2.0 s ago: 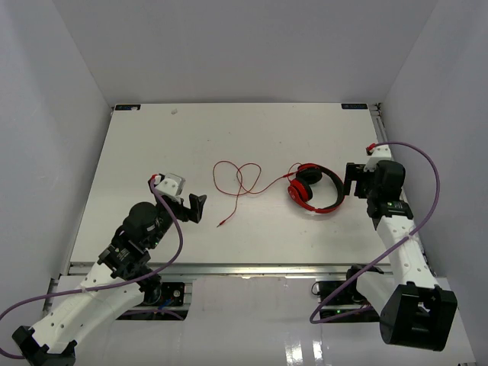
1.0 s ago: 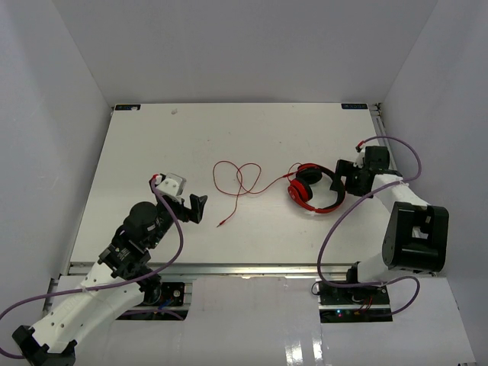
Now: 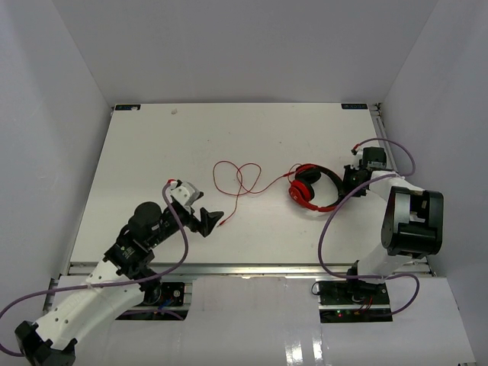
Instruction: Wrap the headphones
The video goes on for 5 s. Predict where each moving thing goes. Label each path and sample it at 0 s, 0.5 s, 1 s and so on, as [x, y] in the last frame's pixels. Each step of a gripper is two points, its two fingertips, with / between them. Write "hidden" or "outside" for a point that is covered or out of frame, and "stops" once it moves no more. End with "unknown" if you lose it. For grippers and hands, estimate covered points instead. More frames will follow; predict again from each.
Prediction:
red and black wired headphones: [314, 188] [311, 196] [313, 188] [313, 189] [313, 188] [313, 186] [313, 192] [312, 204] [300, 219] [291, 221] [288, 224]
robot's left gripper: [206, 194]/[224, 212] [234, 204]/[244, 225] [249, 202]/[256, 226] [250, 202]/[257, 226] [259, 205]/[264, 221] [263, 210]/[265, 218] [256, 202]/[256, 202] [248, 167]/[248, 167] [257, 152]/[257, 152] [268, 145]/[268, 145] [274, 145]/[274, 145]
robot's right gripper: [339, 193]/[341, 193] [332, 181]/[334, 180] [334, 162]/[336, 161] [332, 161]/[333, 159] [331, 158]/[332, 157] [329, 158]/[331, 156] [329, 163]/[331, 161] [332, 177]/[333, 175] [317, 193]/[318, 191] [305, 196]/[306, 194] [303, 197]/[304, 195]

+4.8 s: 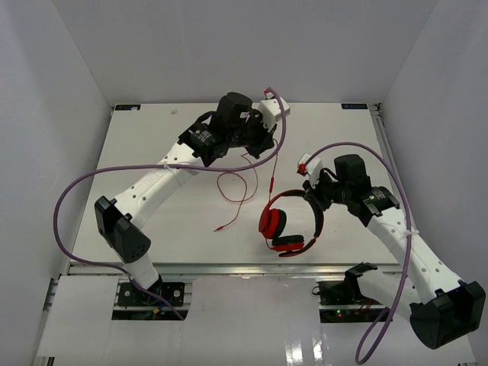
red and black wired headphones: [289, 223] [287, 226] [287, 223] [292, 201] [301, 175] [310, 153] [315, 141] [310, 142] [306, 143] [302, 146] [296, 161]
robot's left gripper: [274, 144]/[274, 144] [262, 154]/[262, 154] [254, 179]/[254, 179] [259, 188]/[259, 188] [269, 192]/[270, 193] [275, 203]/[277, 205] [274, 206]/[276, 209] [284, 211]/[284, 211] [288, 212]/[288, 212] [291, 218]/[291, 218] [294, 205]/[294, 205]
robot's right gripper: [303, 197]/[305, 195] [301, 199]/[302, 197] [298, 197]/[299, 195] [302, 177]/[303, 175] [312, 159]/[313, 158] [325, 138]/[326, 138] [334, 126]/[336, 125] [345, 118]/[347, 118] [340, 140]/[343, 141] [338, 145]/[340, 145] [322, 158]/[324, 157]

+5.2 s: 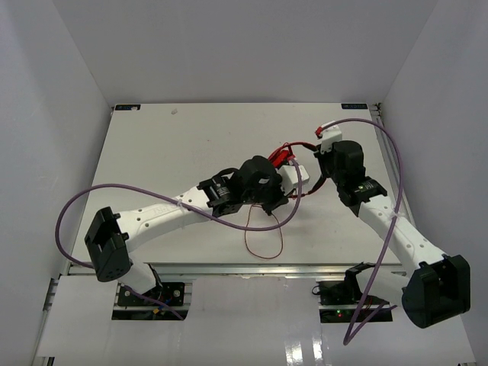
red and black wired headphones: [294, 169] [290, 185] [286, 191] [284, 197] [285, 211] [286, 207] [287, 206] [288, 202] [291, 196] [294, 187] [298, 187]
robot's left gripper: [287, 200]/[287, 200] [269, 183]/[269, 183] [267, 174]/[267, 174] [260, 172]/[261, 174] [249, 161]/[252, 167] [240, 170]/[250, 184] [244, 184]/[258, 199] [265, 182]/[277, 193] [278, 196]/[278, 196] [271, 217]/[271, 217] [256, 193]/[256, 193]
robot's right gripper: [322, 157]/[324, 156] [312, 171]/[314, 169] [307, 175]/[309, 173] [304, 177]/[306, 175] [301, 187]/[302, 185] [300, 180]/[302, 179] [300, 180]/[301, 178] [302, 178]/[303, 177] [304, 173]/[306, 172] [312, 165]/[314, 164] [317, 169]/[318, 167]

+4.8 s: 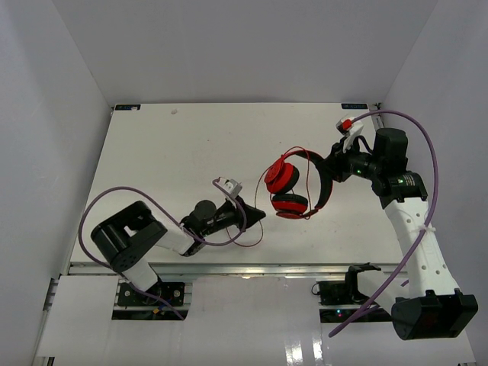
red and black wired headphones: [297, 185] [299, 193] [301, 189] [302, 185] [299, 166] [301, 148] [299, 141] [298, 154] [292, 162] [291, 162] [286, 160]
robot's left gripper: [265, 213]/[265, 213] [243, 170]/[243, 170] [242, 187]/[242, 187] [241, 194]/[241, 194] [258, 198]/[258, 198] [274, 200]/[274, 200] [281, 198]/[281, 198] [285, 197]/[285, 197] [278, 187]/[278, 187] [264, 180]/[264, 180] [268, 169]/[268, 169]
robot's right gripper: [316, 165]/[317, 163] [317, 172]/[319, 170] [319, 164]/[320, 162] [322, 162]/[324, 161] [318, 154]/[320, 153] [326, 146]/[328, 147] [330, 142]/[332, 143] [329, 152]/[331, 153] [322, 155]/[324, 154] [321, 155]/[323, 155] [314, 157]/[316, 157]

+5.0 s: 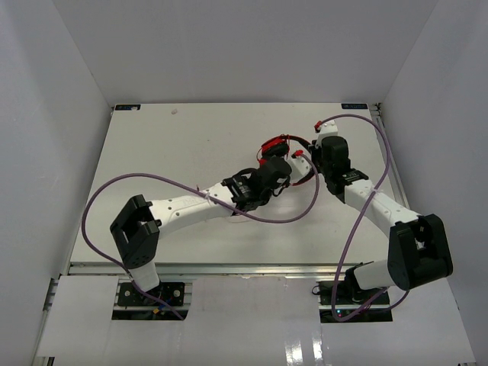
red and black wired headphones: [286, 160] [283, 166] [284, 167] [283, 172] [280, 176] [279, 184] [280, 193] [282, 199] [295, 221] [306, 236] [305, 236]
robot's left gripper: [268, 169]/[268, 169] [269, 168]/[269, 170] [276, 154]/[277, 156] [283, 140]/[286, 143] [271, 134]/[274, 137] [268, 134]/[272, 139] [258, 146]/[259, 148] [251, 162]/[261, 170] [263, 171]/[272, 183] [279, 186]/[283, 203] [298, 187]/[300, 196]
robot's right gripper: [313, 158]/[315, 157] [310, 163]/[313, 163] [310, 164]/[312, 164] [308, 165]/[309, 164] [304, 166]/[306, 165] [303, 173]/[305, 172] [300, 176]/[302, 175] [301, 181]/[303, 180] [301, 190]/[302, 188] [304, 203]/[304, 201] [301, 203]/[301, 201]

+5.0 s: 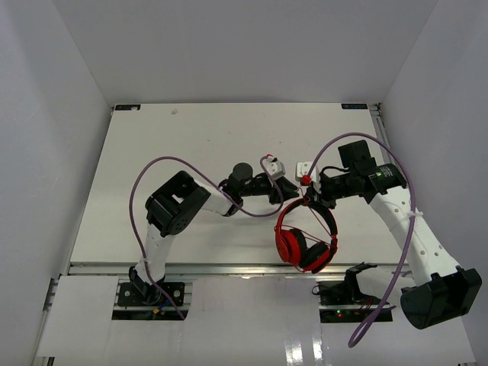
red and black wired headphones: [305, 236] [306, 235] [304, 232] [303, 224] [302, 208] [298, 200] [291, 184] [293, 171] [294, 165] [296, 170] [295, 172]
robot's left gripper: [298, 189]/[300, 195] [288, 194]/[288, 194] [267, 183]/[267, 183] [250, 192]/[250, 192] [250, 194]/[250, 194] [261, 188]/[261, 188] [276, 197]/[276, 197] [279, 192]/[279, 192] [281, 191]/[281, 191] [287, 198]/[287, 198] [286, 200]/[286, 200]
robot's right gripper: [301, 203]/[301, 201] [302, 202]/[302, 200] [305, 200]/[305, 198] [309, 194]/[310, 192] [317, 183]/[318, 181] [310, 178]/[311, 176] [309, 167]/[310, 166] [314, 161]/[316, 161] [321, 160]/[323, 161] [321, 165]/[323, 166] [321, 169]/[323, 169]

